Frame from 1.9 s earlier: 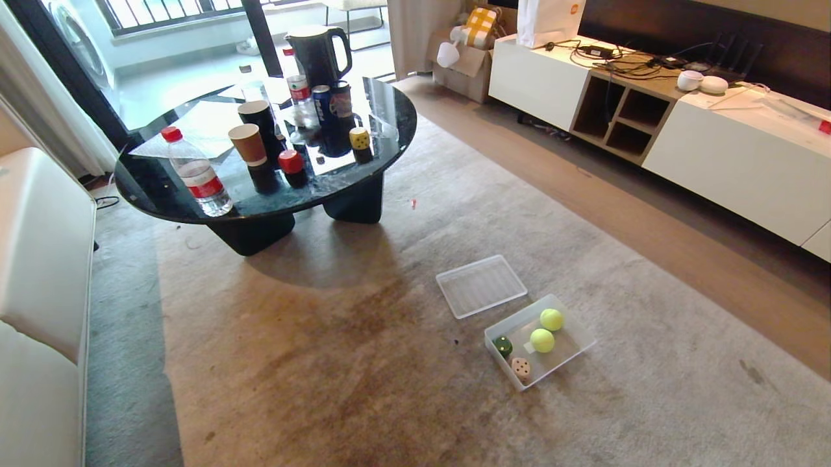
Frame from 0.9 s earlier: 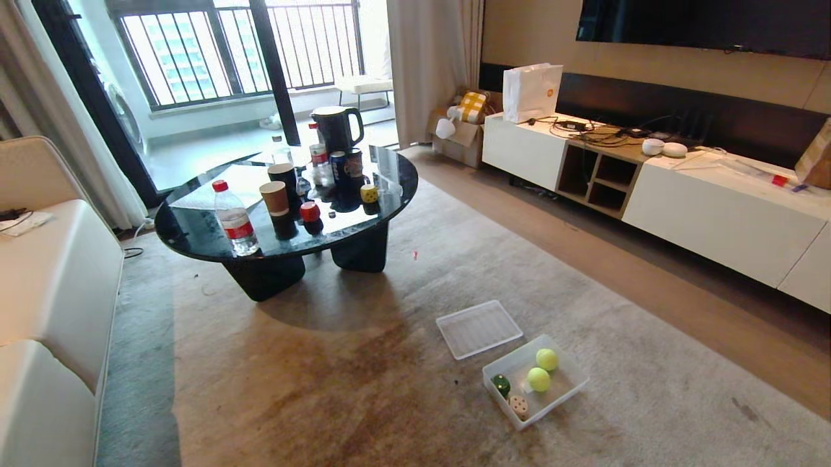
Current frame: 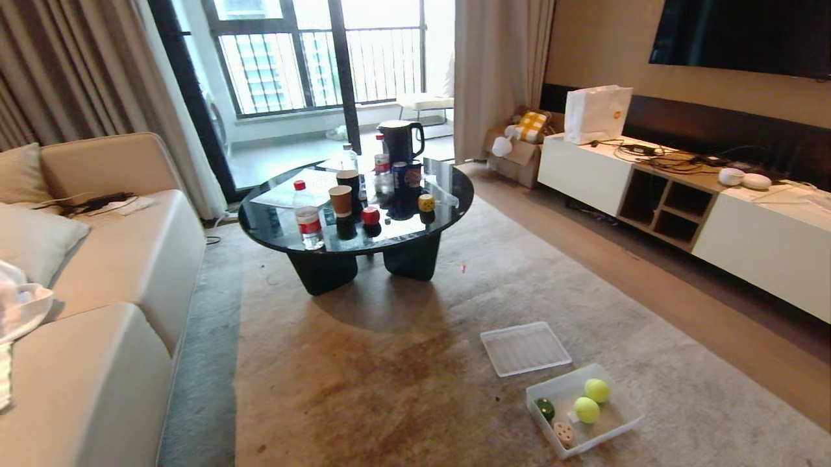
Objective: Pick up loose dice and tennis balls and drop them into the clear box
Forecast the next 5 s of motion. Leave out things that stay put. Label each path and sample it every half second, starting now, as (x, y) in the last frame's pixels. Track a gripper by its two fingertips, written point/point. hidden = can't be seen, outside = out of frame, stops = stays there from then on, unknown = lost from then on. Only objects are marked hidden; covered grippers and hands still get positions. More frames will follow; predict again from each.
yellow die: (426, 202) (520, 208) (573, 214) (591, 222) (610, 238) (628, 256) (651, 278) (638, 280) (561, 262) (502, 257) (485, 266)

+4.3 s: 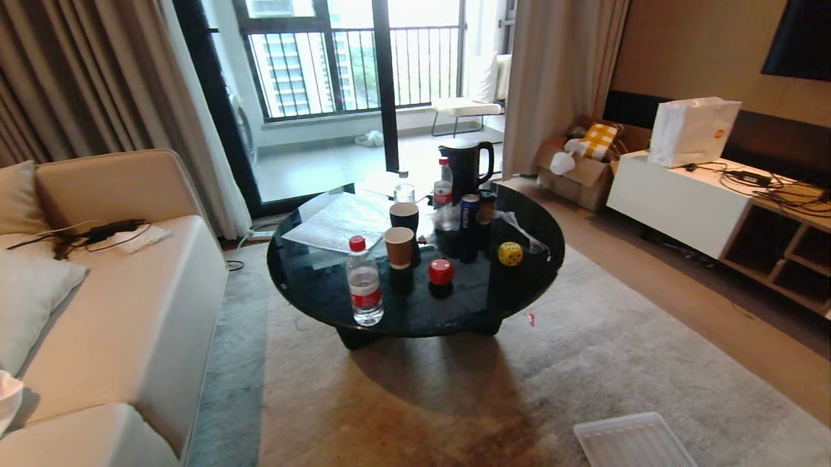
yellow die: (510, 253) (493, 262) (476, 271) (471, 285) (474, 303) (477, 300) (480, 289) (485, 277) (489, 269) stops
robot's right gripper: outside outside outside outside outside outside outside outside outside outside (818, 338)/(820, 338)

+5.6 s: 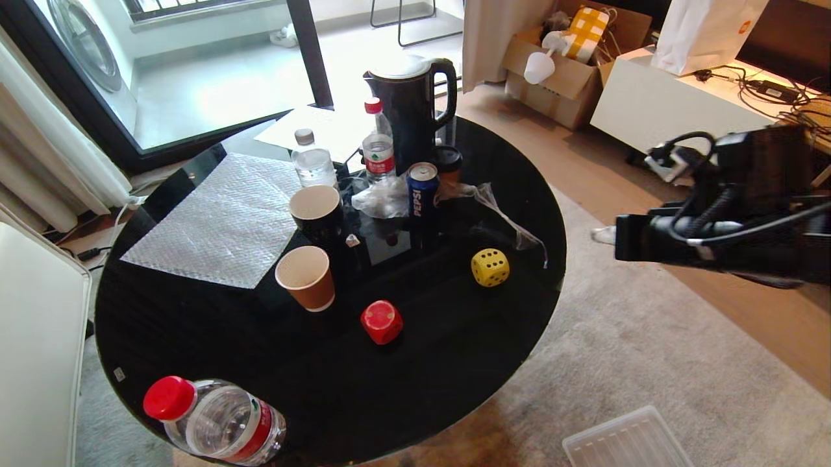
yellow die: (490, 267) (489, 267) (478, 262) (453, 248) (444, 236) (444, 236) (444, 236) (444, 236) (444, 236) (444, 239) (445, 247)
robot's right gripper: (597, 233)/(598, 233) (506, 233)/(507, 232) (479, 256)/(507, 247) (466, 258)/(505, 240) (455, 250)/(498, 227) (446, 235)/(490, 212) (446, 241)/(491, 218) stops

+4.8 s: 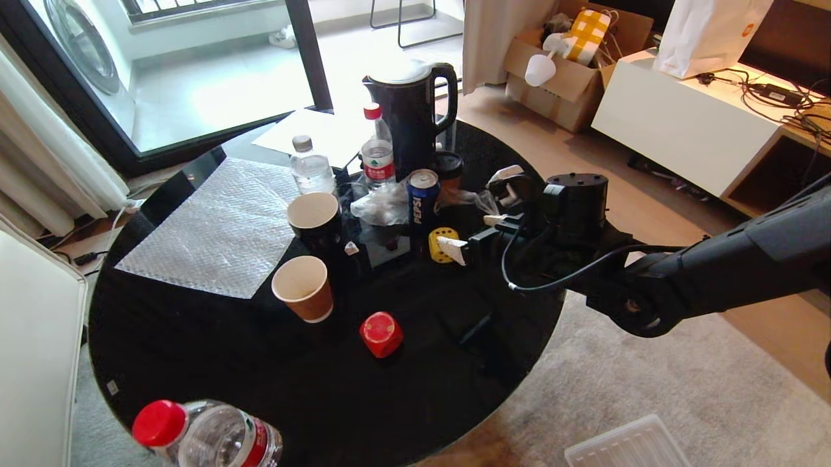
robot's right gripper: (441, 240)/(488, 218) (442, 245)/(490, 222) (443, 248)/(490, 226) (440, 252)/(486, 231) (428, 234)/(475, 224) (425, 234)/(472, 226) (425, 244)/(471, 234) (425, 254)/(471, 242) stops

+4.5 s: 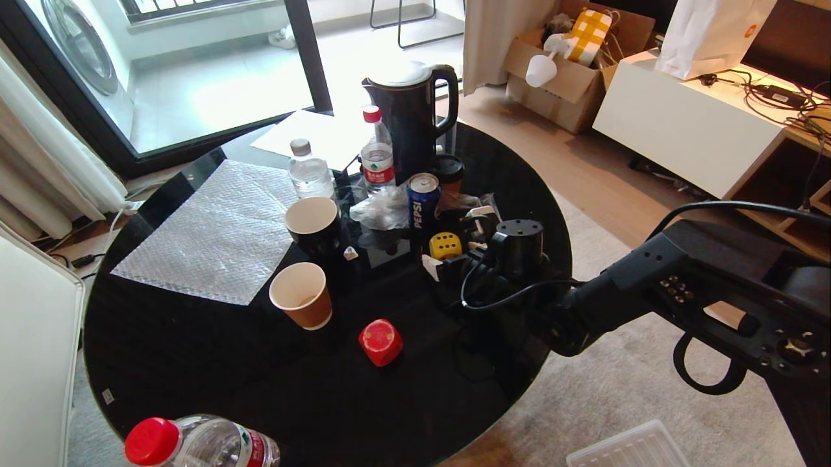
yellow die: (445, 250) (445, 250) (445, 250) (446, 250) (454, 246) (474, 266) (503, 286) (512, 288) stops
robot's right gripper: (425, 257)/(471, 243) (426, 260)/(471, 242) (426, 257)/(471, 239) (435, 256)/(471, 243) (444, 253)/(467, 244) (469, 279)/(492, 268) (499, 302)/(527, 290) (491, 306)/(534, 287) (482, 293)/(531, 274) (480, 293)/(530, 274) (492, 289)/(523, 278)

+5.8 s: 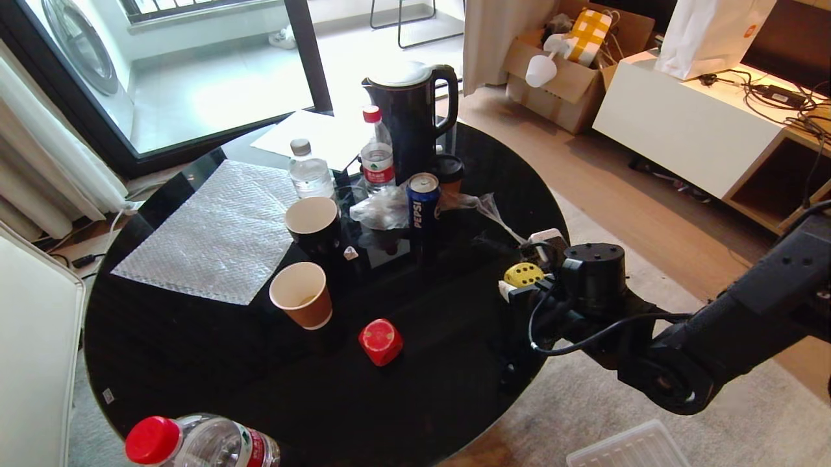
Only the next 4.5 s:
yellow die: (525, 282) (587, 287) (684, 325) (787, 390) (827, 447) hidden hidden hidden hidden hidden
robot's right gripper: (506, 283)/(535, 274) (554, 282)/(586, 274) (640, 314)/(680, 307) (760, 376)/(814, 376) (799, 423)/outside outside outside stops

